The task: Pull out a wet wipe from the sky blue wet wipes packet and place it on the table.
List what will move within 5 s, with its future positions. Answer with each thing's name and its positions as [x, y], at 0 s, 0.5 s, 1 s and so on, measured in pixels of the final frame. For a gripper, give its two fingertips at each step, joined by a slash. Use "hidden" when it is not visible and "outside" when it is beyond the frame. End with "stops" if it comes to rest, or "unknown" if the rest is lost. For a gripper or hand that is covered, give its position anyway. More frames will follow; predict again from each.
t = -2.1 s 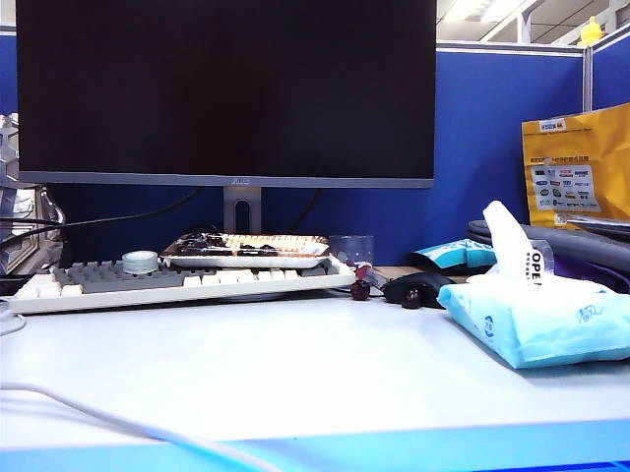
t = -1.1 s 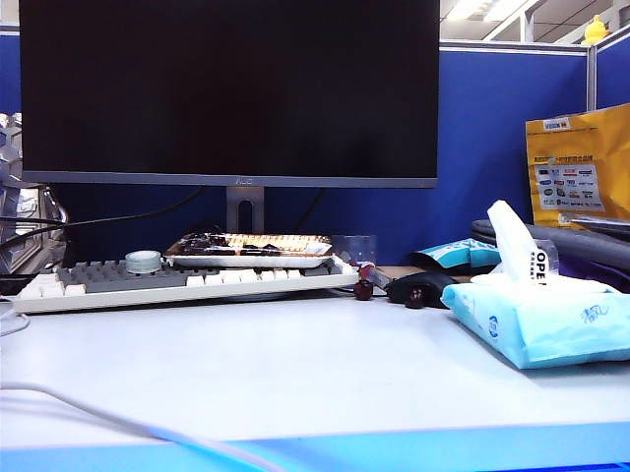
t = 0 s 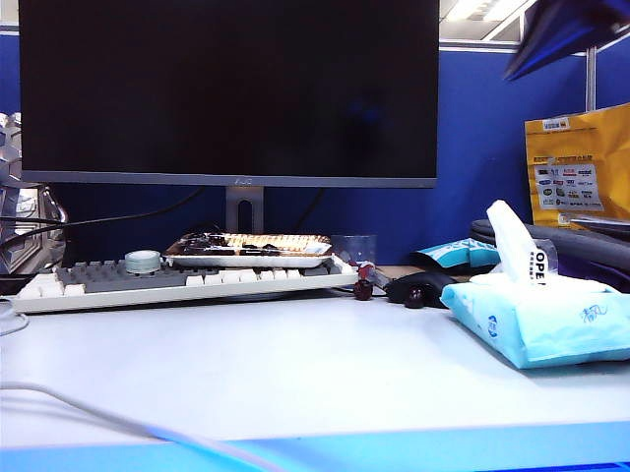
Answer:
white wet wipe: [516, 252] [516, 252] [516, 252] [519, 254] [515, 240] [505, 216] [428, 173] [336, 166] [249, 240] [219, 271] [231, 269]
robot's right gripper: [504, 81]/[507, 83] [494, 186]/[501, 187] [475, 208]/[506, 212] [493, 232]/[525, 233] [507, 232]/[512, 232] [480, 164]/[485, 164] [441, 102]/[445, 103] [347, 93]/[351, 95] [246, 172]/[251, 174] [208, 199]/[234, 209] [218, 180]/[257, 194]

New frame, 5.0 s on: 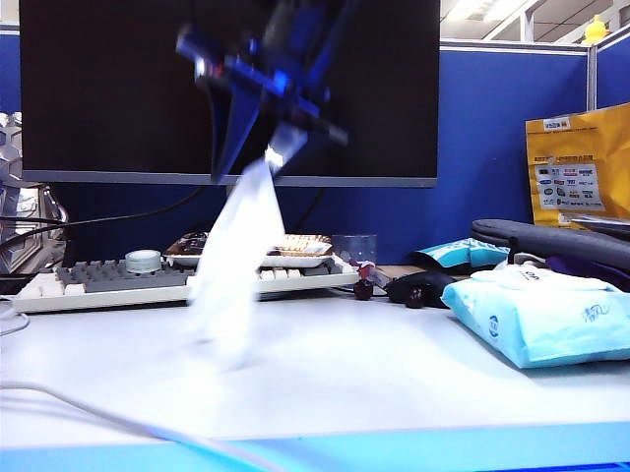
white wet wipe: [234, 264] [202, 324] [195, 336] stops
robot's right gripper: [217, 187]/[256, 201] [236, 135]/[271, 143] [292, 30]/[295, 30] outside outside outside outside outside [595, 63]/[599, 64] [600, 181]/[604, 181] outside

